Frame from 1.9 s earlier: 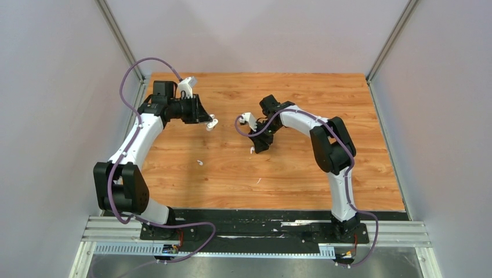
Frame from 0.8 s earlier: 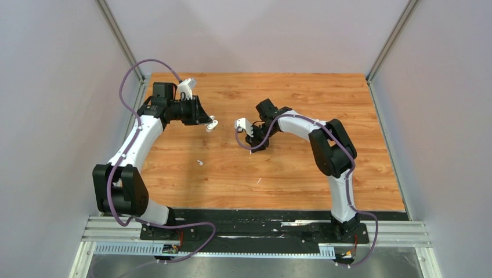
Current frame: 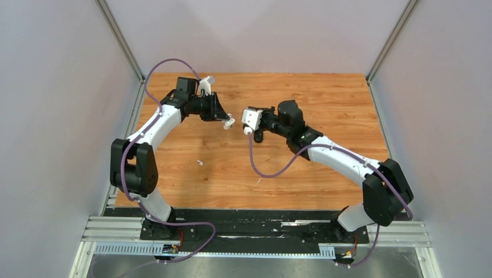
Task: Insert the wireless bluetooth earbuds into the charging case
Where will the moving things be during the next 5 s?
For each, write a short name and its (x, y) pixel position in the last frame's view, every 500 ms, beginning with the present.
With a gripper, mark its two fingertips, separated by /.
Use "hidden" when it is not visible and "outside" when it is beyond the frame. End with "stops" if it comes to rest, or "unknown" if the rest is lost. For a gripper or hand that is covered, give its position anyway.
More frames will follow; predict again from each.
white charging case: (228, 122) (236, 117) (238, 116) (239, 115) (239, 114) (240, 113) (239, 114) stops
robot's left gripper: (226, 119)/(229, 118) (235, 113)/(237, 112) (237, 114)/(239, 113) (239, 112)/(241, 112) stops
robot's right gripper: (247, 113)/(248, 111) (239, 113)/(240, 112) (238, 115)/(239, 114) (238, 116)/(239, 114) (240, 114)/(240, 113) (240, 114)/(240, 113) (240, 119)/(240, 113) stops

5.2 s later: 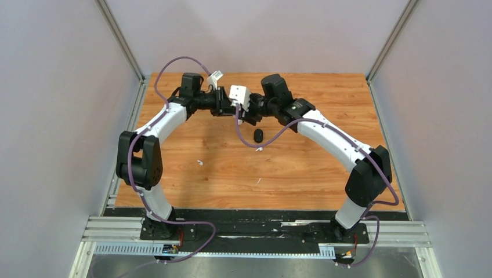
white charging case: (240, 118) (219, 118) (216, 124) (216, 125) (217, 126) (228, 122) (242, 116) (246, 114) stops
robot's left gripper: (238, 113)/(240, 112) (216, 115)/(219, 115) (214, 120)/(217, 120) (213, 122)/(216, 122) (214, 122)/(216, 122) (225, 123)/(227, 122) (241, 110)/(244, 109) (246, 111)/(248, 111) stops
robot's right gripper: (238, 117)/(240, 106) (262, 140)/(265, 137) (260, 149)/(264, 148) (259, 150)/(263, 149) (259, 148)/(261, 147) (264, 120)/(264, 119) (250, 111)/(251, 110) (248, 114)/(248, 113) stops

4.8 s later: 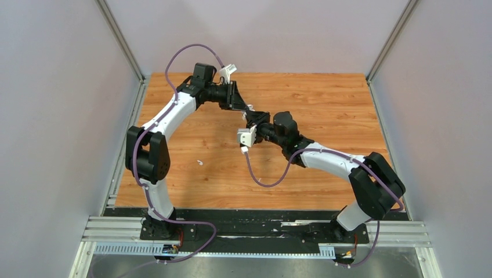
white charging case: (248, 112) (248, 112) (249, 112) (249, 113) (250, 113) (249, 113) (238, 110) (209, 107) (184, 107) stops
robot's left gripper: (247, 109)/(249, 109) (247, 109)/(250, 109) (248, 109)/(251, 108) (251, 108)/(252, 108) (251, 109)/(252, 110) (251, 110)/(252, 110) (247, 109)/(249, 109) (203, 103)/(206, 102) (178, 105)/(182, 104) stops
robot's right gripper: (245, 116)/(246, 113) (246, 121)/(246, 114) (245, 113)/(246, 105) (254, 110)/(255, 107) (255, 121)/(255, 118) (252, 117)/(252, 115) (251, 115)/(251, 111) (239, 130)/(239, 122) (205, 156)/(207, 148) (204, 167)/(205, 160) (199, 164)/(200, 158)

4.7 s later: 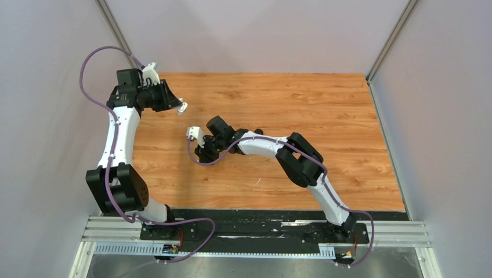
white charging case: (182, 108) (183, 108) (184, 107) (184, 107) (185, 107) (185, 107) (198, 111) (238, 120) (241, 118) hidden hidden
robot's left gripper: (177, 104)/(181, 103) (178, 104)/(182, 103) (179, 104)/(182, 103) (179, 104)/(183, 103) (180, 103)/(183, 102) (181, 104)/(184, 103) (194, 108)/(196, 108) (237, 118)/(239, 118) (240, 116)/(242, 116) stops
robot's right gripper: (200, 163)/(202, 157) (199, 164)/(200, 159) (201, 161)/(202, 155) (201, 159)/(202, 154) (203, 154)/(205, 149) (205, 152)/(206, 149) (233, 134)/(233, 131) (243, 113)/(243, 110) (251, 119)/(251, 116) stops

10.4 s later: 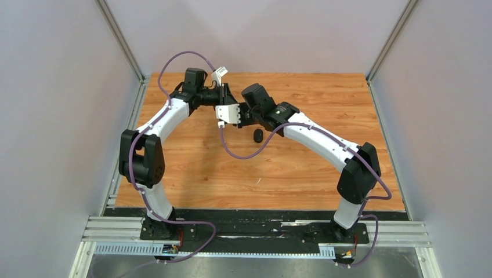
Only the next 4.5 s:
white charging case: hidden hidden (244, 115) (245, 120) (243, 124) stops
robot's left gripper: (242, 111)/(244, 110) (242, 111)/(244, 110) (243, 110)/(245, 110) (244, 117)/(245, 117) (242, 120)/(243, 121) (242, 122)/(243, 123) (241, 122)/(243, 122) stops
robot's right gripper: (245, 114)/(245, 109) (247, 119)/(246, 111) (246, 108)/(249, 94) (257, 108)/(260, 99) (254, 135)/(253, 124) (252, 135)/(252, 124) (248, 132)/(248, 121) (245, 133)/(245, 122) (248, 131)/(248, 120) (248, 128)/(249, 117)

